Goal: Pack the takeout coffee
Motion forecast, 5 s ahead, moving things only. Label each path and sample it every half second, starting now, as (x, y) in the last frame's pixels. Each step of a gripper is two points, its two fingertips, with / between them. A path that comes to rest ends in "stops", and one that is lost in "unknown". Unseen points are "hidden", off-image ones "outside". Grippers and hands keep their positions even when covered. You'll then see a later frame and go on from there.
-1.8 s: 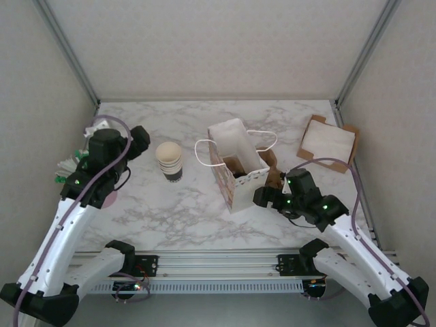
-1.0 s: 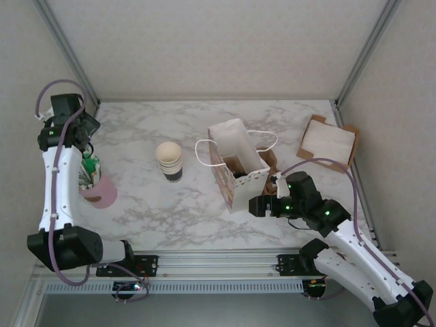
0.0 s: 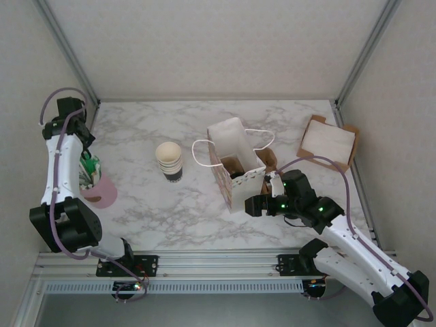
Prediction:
green wrapped straw: (87, 170) (87, 170) (86, 169) (83, 165) (100, 150) (132, 129) (164, 108) (213, 113) (225, 128) (231, 143) (234, 150)
robot's left gripper: (69, 153)/(76, 146) (71, 152)/(75, 149) (71, 149)/(73, 148) (66, 141)/(67, 141) (42, 121)/(42, 121) (55, 90)/(55, 89) (117, 69)/(117, 69) (197, 82)/(197, 82) (223, 95)/(224, 95) (240, 121)/(240, 121) (229, 120)/(245, 120)
robot's right gripper: (245, 205)/(261, 203) (245, 205)/(261, 203) (245, 204)/(261, 202) (245, 203)/(261, 202) (245, 204)/(262, 202) (249, 206)/(267, 207) (253, 205)/(273, 207) (256, 206)/(275, 209) stops

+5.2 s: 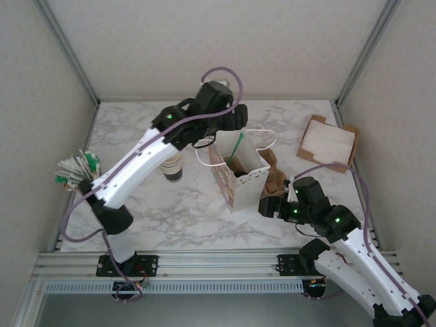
robot's left gripper: (217, 113)/(241, 112) (178, 132)/(205, 129) (173, 156)/(197, 153) (182, 154)/(205, 151) (186, 152)/(208, 149) (189, 150)/(211, 145) (181, 138)/(202, 132) (177, 117)/(199, 111) (185, 117)/(205, 111) (182, 124)/(202, 117) (181, 125)/(200, 119)
robot's right gripper: (260, 206)/(279, 210) (275, 203)/(292, 209) (267, 195)/(282, 201) (255, 193)/(269, 199) (248, 192)/(261, 199) (243, 191)/(256, 198) (244, 193)/(258, 199) (274, 179)/(293, 187) (302, 144)/(318, 156) (296, 126)/(309, 137) (290, 133)/(303, 144)

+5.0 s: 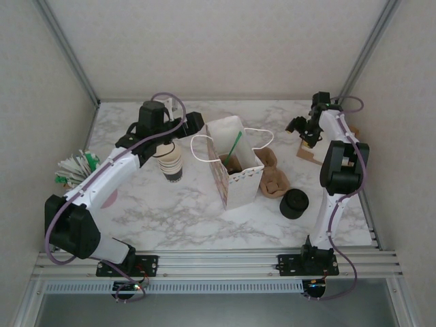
white napkin: (328, 142) (322, 146) (308, 154) (308, 155) (308, 155) (308, 155) (308, 154) (308, 154) (308, 153) (308, 148) (309, 136)
cardboard napkin tray: (328, 144) (322, 147) (309, 155) stops
robot's left gripper: (181, 125)/(200, 119) (180, 126)/(199, 119) (180, 128)/(199, 122) (198, 112)/(216, 107) (212, 118)/(229, 114) (214, 119)/(231, 115) (214, 119)/(231, 115) (213, 122)/(230, 118) (212, 123)/(229, 119) (202, 114)/(220, 110) (189, 113)/(208, 108)
robot's right gripper: (290, 133)/(303, 143) (280, 142)/(293, 151) (271, 148)/(285, 158) (298, 137)/(309, 145) (301, 143)/(309, 147) (300, 149)/(308, 153) (303, 149)/(307, 151) (305, 147)/(308, 149) (305, 149)/(306, 149) (311, 141)/(311, 141) (315, 136)/(315, 136)

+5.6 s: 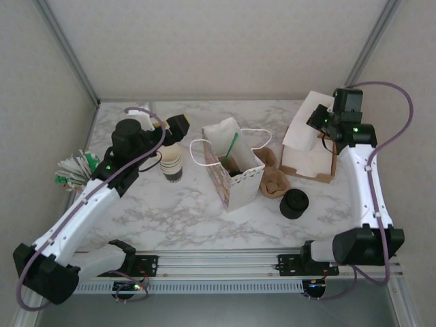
white napkin: (311, 122) (284, 110) (250, 107) (228, 124) (229, 136) (236, 138) (227, 146) (225, 152) (226, 155) (222, 150) (220, 149)
white paper bag with handles: (233, 164) (233, 164) (233, 164) (233, 164) (232, 165) (233, 164) (232, 164) (232, 164) (232, 163) (228, 159) (226, 157)
robot's left gripper: (165, 122)/(185, 117) (153, 145)/(171, 139) (151, 151)/(168, 144) (153, 152)/(171, 145) (154, 150)/(172, 143) stops
robot's right gripper: (318, 117)/(318, 117) (313, 100)/(313, 100) (260, 102)/(260, 102) (231, 120)/(231, 120) (236, 132)/(236, 132) (244, 130)/(244, 130) (227, 147)/(227, 147) (231, 155)/(231, 155) (225, 160)/(225, 160) (220, 156)/(220, 156) (217, 156)/(217, 156)

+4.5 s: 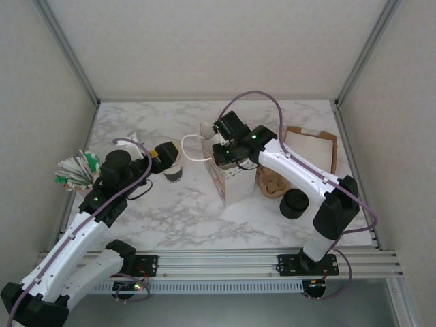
white napkin: (222, 150) (220, 149) (221, 148) (221, 146) (221, 143) (220, 142) stops
robot's left gripper: (156, 150)/(174, 143) (157, 151)/(174, 144) (160, 152)/(177, 146) (153, 149)/(170, 143) (140, 142)/(156, 138) (133, 144)/(148, 140) (147, 148)/(163, 141) (155, 149)/(170, 142) (159, 153)/(174, 145) stops
robot's right gripper: (220, 156)/(220, 156) (217, 156)/(217, 156) (211, 150)/(221, 149) (210, 141)/(229, 138) (226, 145)/(252, 139) (236, 155)/(261, 148) (246, 176)/(271, 171) (260, 180)/(278, 180) (267, 175)/(278, 178) (259, 173)/(269, 176) (252, 178)/(261, 181)

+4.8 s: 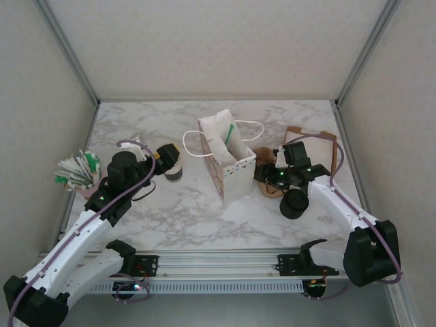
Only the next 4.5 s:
robot's left gripper: (159, 154)/(175, 146) (158, 154)/(174, 146) (146, 156)/(164, 146) (127, 175)/(146, 162) (118, 180)/(142, 171) (107, 174)/(131, 164) (113, 167)/(137, 159) (115, 159)/(139, 152) (121, 156)/(145, 152) (118, 154)/(142, 150)
robot's right gripper: (255, 176)/(264, 180) (248, 180)/(257, 184) (255, 181)/(275, 185) (286, 166)/(312, 170) (296, 161)/(322, 167) (296, 161)/(319, 168) (294, 157)/(317, 163) (291, 156)/(314, 160) (289, 156)/(312, 159) (285, 157)/(308, 159)

